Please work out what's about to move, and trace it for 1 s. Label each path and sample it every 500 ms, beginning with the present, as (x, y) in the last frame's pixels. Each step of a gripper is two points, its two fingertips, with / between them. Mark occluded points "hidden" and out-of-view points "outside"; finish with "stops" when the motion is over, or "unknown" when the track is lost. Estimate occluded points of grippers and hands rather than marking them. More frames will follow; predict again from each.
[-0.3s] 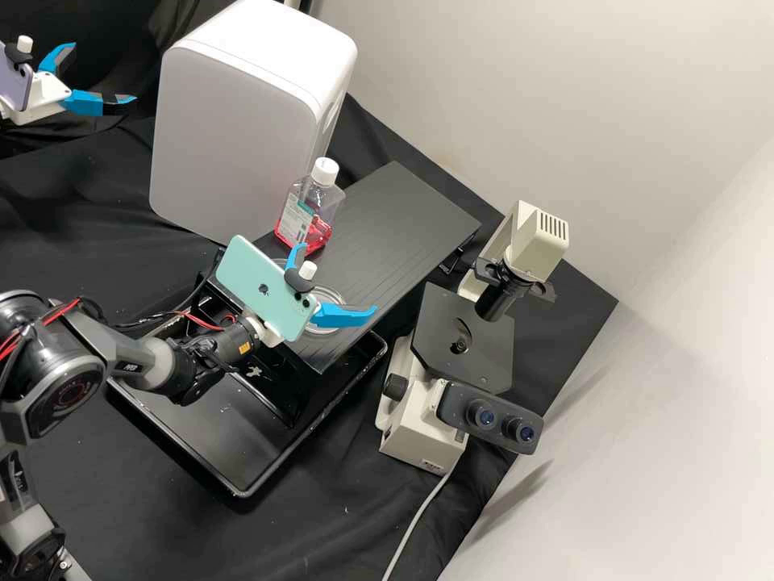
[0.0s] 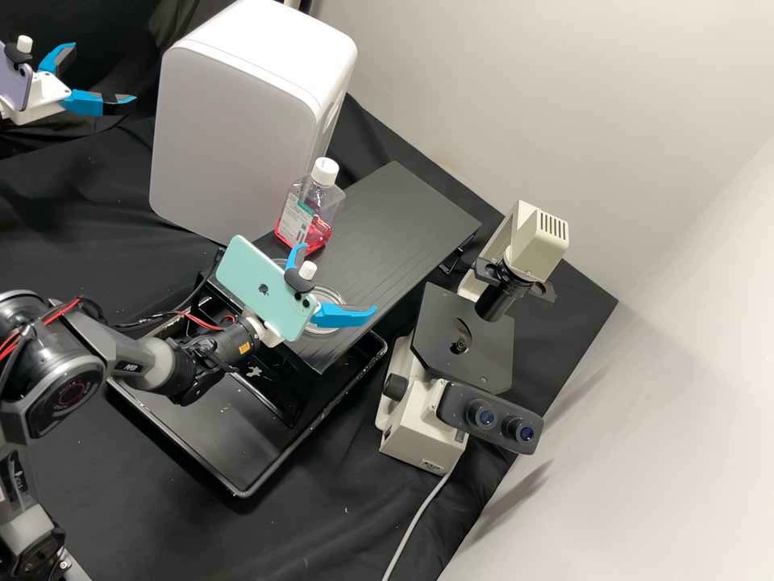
robot's left gripper: (128, 103)/(68, 53) (139, 106)/(83, 61) (143, 145)/(98, 96)

